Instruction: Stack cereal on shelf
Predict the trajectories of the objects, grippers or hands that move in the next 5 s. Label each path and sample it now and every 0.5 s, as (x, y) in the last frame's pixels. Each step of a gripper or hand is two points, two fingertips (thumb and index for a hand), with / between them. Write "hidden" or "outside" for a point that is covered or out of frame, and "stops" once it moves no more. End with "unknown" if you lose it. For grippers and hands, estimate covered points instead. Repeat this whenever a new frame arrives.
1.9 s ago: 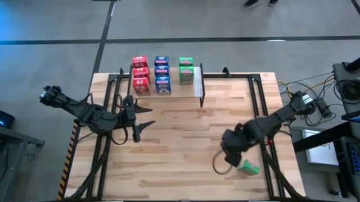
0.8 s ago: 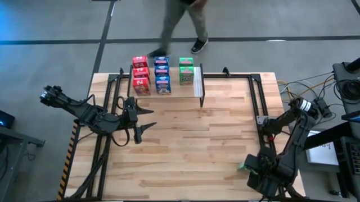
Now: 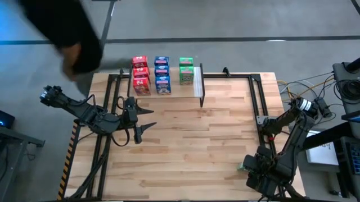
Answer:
green cereal box: (248, 168) (247, 168) (224, 159) (200, 125) (189, 99) (189, 89) (188, 84) stops
human hand: (65, 70)/(72, 80) (4, 140)/(12, 149) outside outside outside outside outside outside outside outside outside
robot's right gripper: (250, 172)/(252, 165) (249, 172)/(251, 165) (227, 160)/(229, 153) (205, 128)/(207, 121) (196, 100)/(197, 94) (193, 89)/(193, 83) (190, 87)/(191, 81) (190, 88)/(190, 82) (190, 89)/(190, 83) (189, 89)/(189, 82) (188, 87)/(188, 79)

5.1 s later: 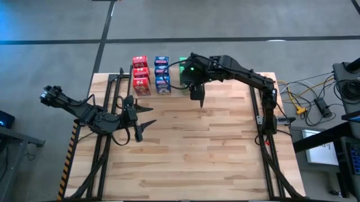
robot's left gripper: (154, 110)/(156, 119) (153, 110)/(156, 120) (153, 110)/(156, 120) (153, 110)/(156, 120) (153, 110)/(156, 120) (153, 110)/(156, 120) (151, 111)/(153, 121) (140, 107)/(142, 117) (133, 104)/(134, 113) stops
robot's right gripper: (188, 86)/(188, 78) (195, 84)/(195, 80) (199, 83)/(199, 83) (199, 83)/(199, 83) (197, 82)/(197, 82) (195, 83)/(195, 83) (196, 85)/(196, 85) (201, 100)/(201, 100) (210, 109)/(210, 108) (217, 110)/(217, 110) (222, 113)/(222, 112)

